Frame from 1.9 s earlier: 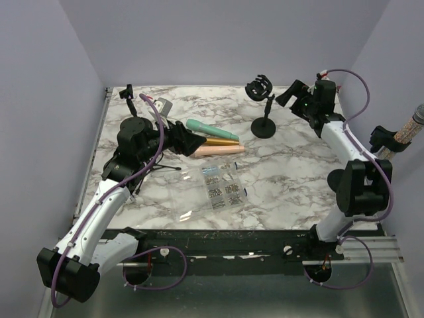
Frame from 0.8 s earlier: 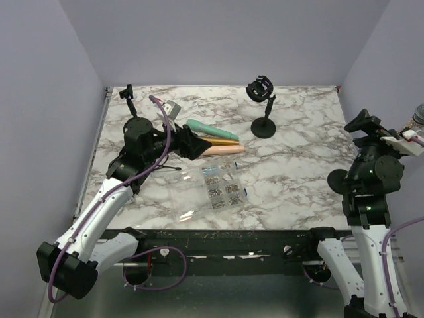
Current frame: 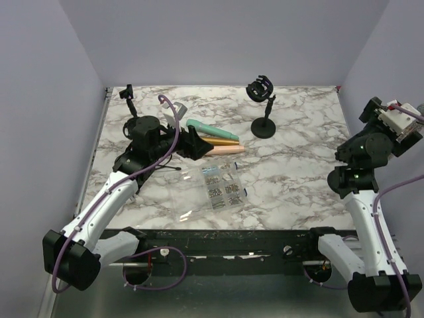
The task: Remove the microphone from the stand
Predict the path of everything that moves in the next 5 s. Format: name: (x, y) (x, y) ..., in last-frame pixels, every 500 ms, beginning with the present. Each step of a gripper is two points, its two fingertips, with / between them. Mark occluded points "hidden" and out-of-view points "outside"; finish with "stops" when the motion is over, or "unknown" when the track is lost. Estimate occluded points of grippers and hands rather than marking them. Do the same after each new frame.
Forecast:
glittery microphone with silver head: (405, 133) (405, 133) (405, 133) (397, 129) (369, 118) (337, 111) (313, 109) (310, 110) stops
black round-base stand with ring clip: (361, 161) (361, 161) (361, 161) (353, 157) (321, 145) (296, 149) (283, 155) stops
robot's left gripper: (201, 139)/(213, 146) (201, 140)/(214, 146) (202, 140)/(214, 146) (203, 141)/(214, 147) (203, 141)/(215, 147) (208, 140)/(218, 147) (243, 151)/(253, 169) (281, 125)/(293, 146) (290, 122)/(308, 141) (295, 131)/(300, 137) (292, 132)/(298, 140)
robot's right gripper: (391, 107)/(418, 130) (405, 107)/outside (408, 110)/outside (409, 116)/(418, 127) (368, 103)/(379, 111) (329, 103)/(340, 105) (305, 104)/(316, 104) (301, 106)/(313, 104) (301, 107)/(312, 105) stops

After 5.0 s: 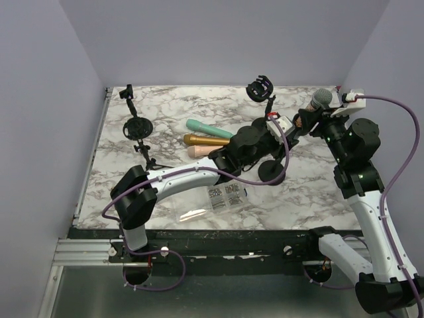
glittery microphone with silver head: (310, 113) (308, 109) (305, 102) (307, 99) (306, 96) (305, 110) (303, 111) (303, 104) (304, 104) (305, 107) (309, 101)
black round-base stand with ring clip: (282, 154) (283, 156) (283, 156) (288, 155) (290, 149) (283, 159) (278, 161) (283, 160) (283, 160) (283, 161) (285, 165)
robot's left gripper: (292, 132)/(298, 140) (290, 131)/(297, 139) (290, 132)/(297, 140) (292, 132)/(299, 141) (291, 126)/(299, 136) (288, 132)/(303, 152) (291, 138)/(299, 149) (292, 137)/(299, 147) (293, 131)/(300, 141) (289, 136)/(301, 154) (290, 141)/(294, 147)
robot's right gripper: (301, 109)/(313, 108) (300, 106)/(311, 106) (295, 100)/(306, 97) (299, 95)/(310, 91) (297, 88)/(308, 84) (296, 106)/(308, 101) (295, 108)/(306, 103) (297, 103)/(308, 98) (296, 96)/(307, 91) (297, 102)/(308, 97) (300, 99)/(312, 93)

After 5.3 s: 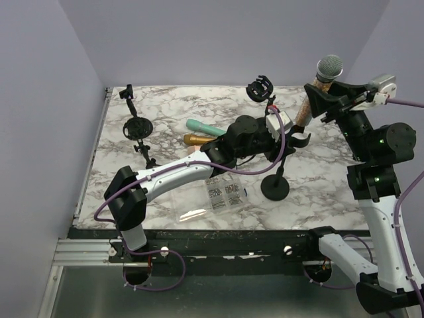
glittery microphone with silver head: (316, 91) (356, 95) (352, 105) (348, 113) (346, 114) (345, 114) (343, 113) (343, 114) (341, 114) (332, 105) (304, 86)
black round-base stand with ring clip: (285, 165) (284, 168) (284, 168) (284, 168) (285, 168) (283, 170) (281, 175) stops
robot's left gripper: (290, 141)/(295, 149) (288, 140)/(300, 156) (282, 130)/(295, 147) (297, 120)/(305, 131) (298, 132)/(303, 138) (297, 134)/(301, 139) (292, 151)/(296, 155) (286, 146)/(297, 156) (267, 106)/(279, 123) (178, 125)/(201, 147) (153, 130)/(181, 146)
robot's right gripper: (310, 82)/(323, 76) (352, 80)/(366, 84) (345, 98)/(357, 103) (347, 100)/(360, 105) (344, 101)/(356, 106) (343, 101)/(356, 105) (341, 100)/(354, 105) (341, 100)/(353, 105) (339, 101)/(352, 105) (332, 100)/(345, 103) (306, 72)/(318, 72)

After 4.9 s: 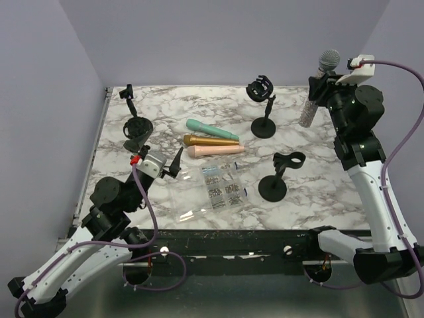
glittery microphone with silver head: (319, 87) (245, 81) (204, 103) hidden hidden hidden hidden hidden hidden hidden (219, 119)
robot's left gripper: (156, 130)/(183, 147) (151, 130)/(179, 145) (146, 128)/(175, 142) (151, 126)/(179, 140) stops
robot's right gripper: (313, 77)/(325, 77) (234, 74)/(245, 69) (198, 103)/(205, 95) (204, 111)/(208, 103) (209, 112)/(214, 104) (207, 121)/(211, 113) (207, 122)/(211, 114) (204, 123)/(211, 111) (204, 123)/(213, 109) (206, 119)/(216, 104) (205, 106)/(220, 91)

